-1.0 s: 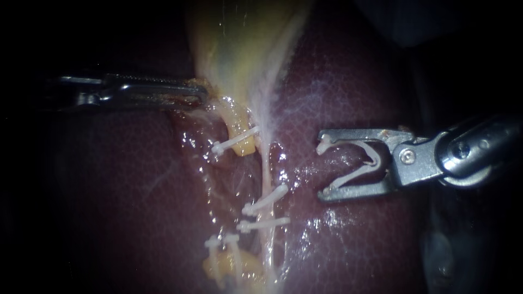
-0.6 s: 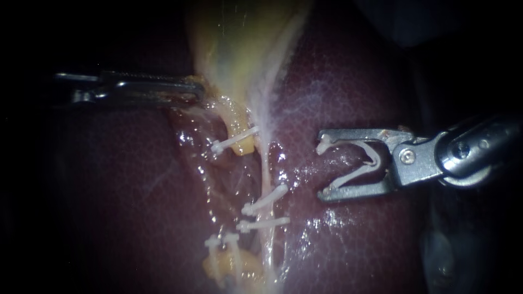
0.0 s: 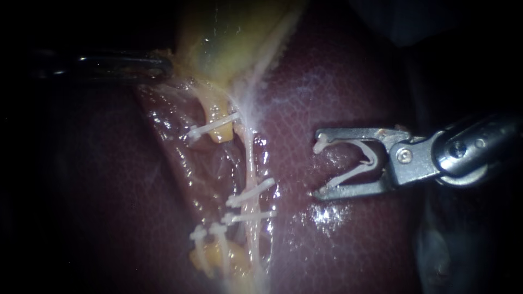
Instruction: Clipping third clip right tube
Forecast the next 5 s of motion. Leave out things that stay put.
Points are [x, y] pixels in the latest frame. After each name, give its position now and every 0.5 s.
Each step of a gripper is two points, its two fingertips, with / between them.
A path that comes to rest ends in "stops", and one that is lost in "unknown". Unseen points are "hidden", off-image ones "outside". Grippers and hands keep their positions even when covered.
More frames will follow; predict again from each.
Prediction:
white surgical clip: [347, 162] [315, 167] [293, 163] [273, 167] [257, 161] [244, 154] [239, 154] [234, 154] [229, 156] [225, 163] [231, 167]
thin pale pink tube: [252, 187] [257, 189] [257, 189] [253, 189] [249, 188] [245, 186] [242, 186] [239, 186] [237, 187] [234, 191] [239, 193]
left gripper: [173, 60]/[172, 73] [181, 66]/[179, 78] [182, 68]/[181, 79] [182, 68]/[181, 79] [182, 68]/[181, 79] [182, 68]/[181, 79] [183, 68]/[181, 79] stops
right gripper: [315, 134]/[314, 194] [288, 141]/[283, 197] [269, 145]/[259, 188] [251, 151]/[241, 192] [235, 144]/[225, 183] [221, 137]/[211, 173] [215, 139]/[208, 171] [210, 141]/[204, 169] [204, 143]/[201, 169] [200, 150]/[198, 178] [206, 158]/[204, 182]

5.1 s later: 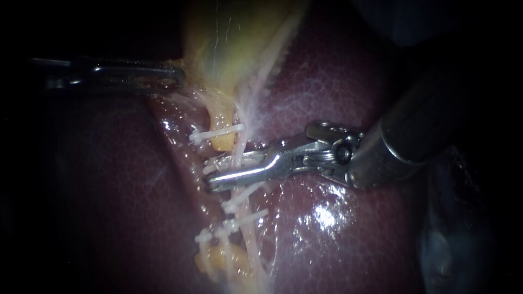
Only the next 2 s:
white surgical clip: [233, 167] [231, 163] [228, 159] [224, 158] [230, 159]
right gripper: [208, 159]/[206, 183] [203, 157]/[202, 177] [199, 154]/[198, 171] [192, 155]/[192, 165] [197, 157]/[198, 166]

